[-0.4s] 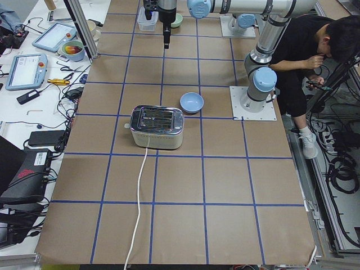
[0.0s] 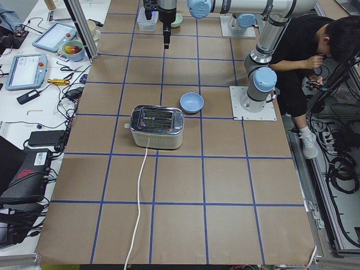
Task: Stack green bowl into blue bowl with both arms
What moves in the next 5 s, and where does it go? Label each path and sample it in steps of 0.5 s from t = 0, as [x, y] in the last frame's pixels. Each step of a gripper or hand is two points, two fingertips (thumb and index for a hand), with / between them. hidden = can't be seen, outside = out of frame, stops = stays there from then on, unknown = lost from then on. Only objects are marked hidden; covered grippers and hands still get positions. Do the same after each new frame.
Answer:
blue bowl: [192, 102] [192, 102] [192, 102] [192, 102] [192, 102] [191, 102] [187, 99] [181, 75] [175, 53] [172, 53] [169, 54]
green bowl: [174, 20] [174, 20] [174, 20] [174, 20] [174, 20] [174, 20] [173, 18] [170, 11] [167, 5] stops
right gripper: [166, 48]/[166, 44] [173, 61]/[173, 57] [179, 74]/[179, 70] [185, 87]/[185, 83] [191, 97]/[191, 93] [192, 96]/[191, 94] [187, 92]/[187, 90] [181, 68]/[181, 66] [176, 47]/[176, 45] [173, 47]/[173, 45] [170, 47]/[170, 45]
left gripper: outside outside outside outside [172, 14]/[171, 11] [175, 18]/[173, 15] [174, 15]/[173, 14] [171, 8]/[170, 6] [168, 2]/[168, 0] stops

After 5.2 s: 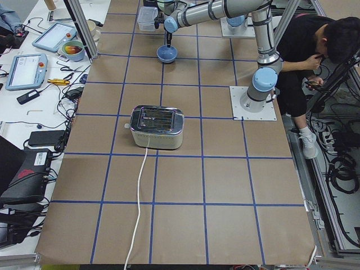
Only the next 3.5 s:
green bowl: [166, 5] [167, 13] [167, 21] [168, 30] [168, 38] [167, 46] [167, 51] [167, 51]
left gripper: [167, 2]/[166, 0] [168, 10]/[167, 8] [169, 18]/[168, 16] [169, 26]/[168, 24] [169, 34]/[168, 32] [169, 42]/[168, 39] [169, 43]/[168, 40] [169, 38]/[168, 35]
hand on the left: [320, 54]/[322, 57] [320, 54]/[322, 57] [320, 54]/[322, 57] [320, 54]/[322, 57] [320, 54]/[322, 57] [321, 54]/[322, 57] [321, 58]/[322, 64] [323, 65]/[322, 78]

